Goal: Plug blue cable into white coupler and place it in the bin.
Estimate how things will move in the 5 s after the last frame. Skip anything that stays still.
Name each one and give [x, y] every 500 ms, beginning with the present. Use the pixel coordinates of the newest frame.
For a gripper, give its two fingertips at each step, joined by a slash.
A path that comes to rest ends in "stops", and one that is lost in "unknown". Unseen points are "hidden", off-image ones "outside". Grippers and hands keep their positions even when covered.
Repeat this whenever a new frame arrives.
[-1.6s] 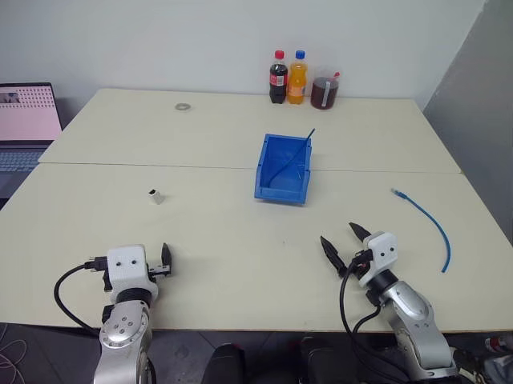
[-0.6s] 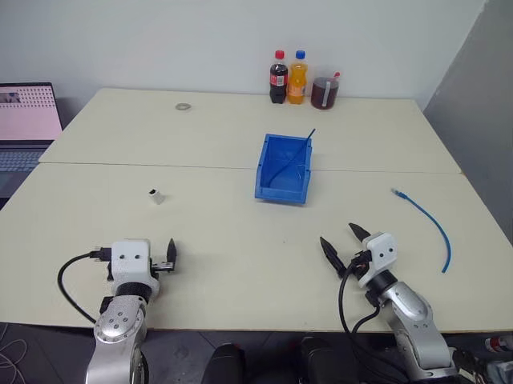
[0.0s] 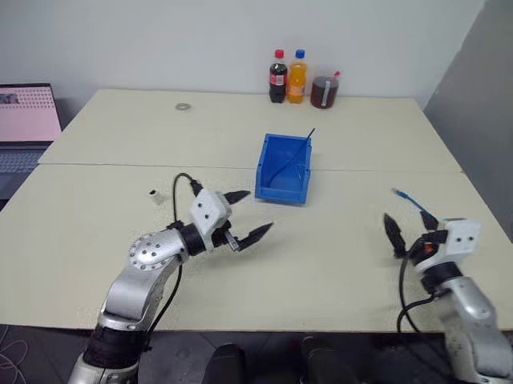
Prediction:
blue ethernet cable: [434, 222] [434, 222] [434, 222] [433, 222] [406, 224] [297, 236] [285, 238] [285, 238] [285, 238] [291, 241] [309, 230]
left gripper: [251, 192]/[273, 222] [269, 200]/[286, 233] [284, 206]/[296, 242] [271, 211]/[284, 246] [249, 219]/[264, 252] [199, 237]/[217, 264] [189, 238]/[209, 264] [211, 233]/[226, 259] [226, 237]/[235, 255] [236, 248]/[240, 255] [248, 243]/[250, 249]
right gripper: [385, 213]/[420, 211] [405, 218]/[424, 215] [424, 222]/[428, 219] [425, 221]/[428, 217] [400, 222]/[401, 219] [293, 234]/[294, 230] [280, 246]/[282, 232] [286, 266]/[289, 230] [284, 258]/[290, 222] [289, 260]/[298, 224] [286, 253]/[298, 224]

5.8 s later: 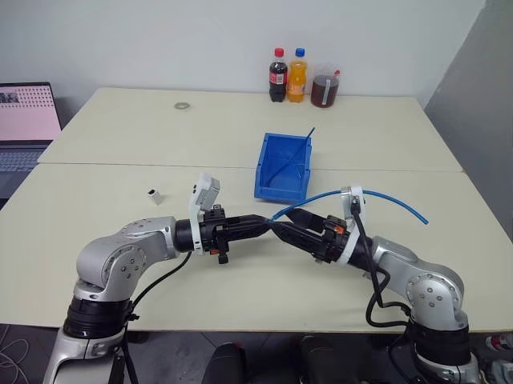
blue ethernet cable: [349, 194] [349, 196] [347, 197] [350, 197] [353, 197] [357, 197] [358, 197] [359, 197] [360, 197] [363, 198] [373, 214]
white coupler: [155, 197] [155, 197] [155, 197] [155, 197] [155, 197] hidden hidden hidden hidden hidden [231, 227]
left gripper: [269, 219]/[271, 226] [269, 219]/[270, 226] [271, 222]/[272, 228] [263, 223]/[268, 232] [232, 223]/[249, 242] [157, 202]/[199, 206] [142, 201]/[178, 190] [142, 203]/[176, 189] [150, 201]/[167, 193] [155, 199]/[168, 193] [224, 220]/[229, 229]
right gripper: [269, 224]/[285, 212] [268, 224]/[278, 211] [270, 221]/[272, 215] [272, 220]/[274, 215] [277, 219]/[278, 214] [282, 220]/[284, 216] [284, 221]/[285, 216] [285, 221]/[286, 216] [285, 221]/[288, 216] [288, 221]/[290, 216] [293, 244]/[296, 238]

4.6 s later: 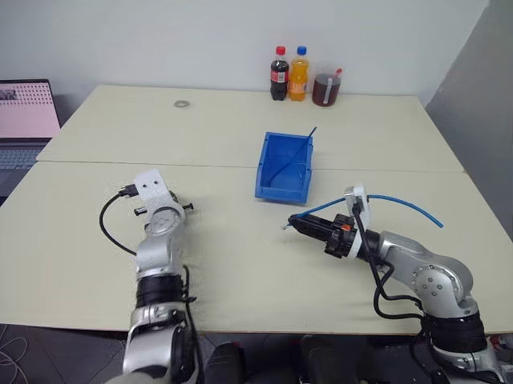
blue ethernet cable: [363, 198] [374, 217] [364, 219] [313, 218] [305, 213] [303, 215] [300, 217] [298, 218] [293, 217] [284, 215] [278, 216]
white coupler: hidden [231, 227] [240, 256] [243, 255] [244, 254] [243, 255] [242, 256] [242, 257] [240, 259] [237, 262] hidden
left gripper: [155, 198]/[168, 193] [234, 223]/[239, 234] [244, 250]/[245, 265] [246, 250]/[248, 265] [247, 249]/[248, 265] [247, 249]/[249, 265] [247, 250]/[249, 265] [247, 251]/[249, 266] [246, 253]/[248, 268] [243, 256]/[246, 271] [242, 258]/[244, 273]
right gripper: [289, 221]/[290, 216] [294, 248]/[297, 242] [287, 250]/[290, 242] [252, 251]/[254, 243] [248, 243]/[250, 236] [245, 248]/[248, 240] [243, 253]/[246, 245] [243, 255]/[245, 247] [241, 257]/[244, 249] [238, 259]/[240, 251] [234, 260]/[236, 252]

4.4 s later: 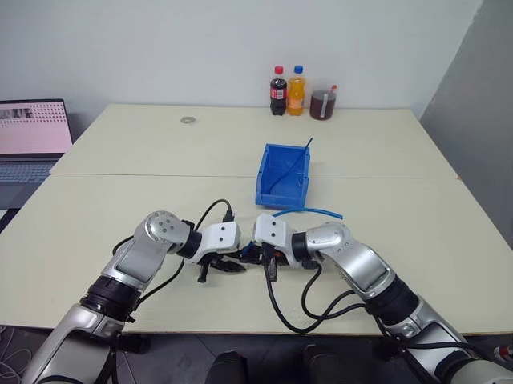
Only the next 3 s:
blue ethernet cable: [285, 214] [279, 216] [273, 218] [269, 219] [274, 221] [290, 215] [349, 143]
white coupler: [237, 262] hidden hidden hidden [228, 269] [240, 267] [270, 185]
left gripper: [244, 255]/[246, 270] [242, 257]/[244, 272] [240, 259]/[243, 274] [239, 261]/[242, 276] [238, 262]/[241, 276] [234, 251]/[239, 280] [226, 184]/[243, 214]
right gripper: [239, 259]/[241, 251] [235, 260]/[237, 252] [231, 261]/[233, 253] [229, 263]/[231, 255] [230, 265]/[232, 258] [239, 260]/[241, 252] [273, 176]/[275, 170]

